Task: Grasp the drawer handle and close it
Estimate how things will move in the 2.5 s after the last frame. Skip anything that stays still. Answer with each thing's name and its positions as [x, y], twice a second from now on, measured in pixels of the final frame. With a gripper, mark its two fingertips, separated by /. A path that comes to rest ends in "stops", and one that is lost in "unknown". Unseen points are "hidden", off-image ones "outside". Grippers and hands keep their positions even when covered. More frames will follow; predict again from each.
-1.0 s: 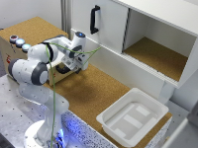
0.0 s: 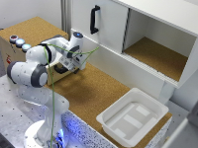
wooden drawer with black handle: [55, 60] [51, 58] [47, 56] [44, 54] [40, 52] [37, 50]
robot gripper: [62, 71]/[64, 69] [58, 68]/[60, 67] [54, 66]/[57, 64] [51, 63]/[53, 62] [47, 61]/[49, 60] [44, 60]/[46, 58]

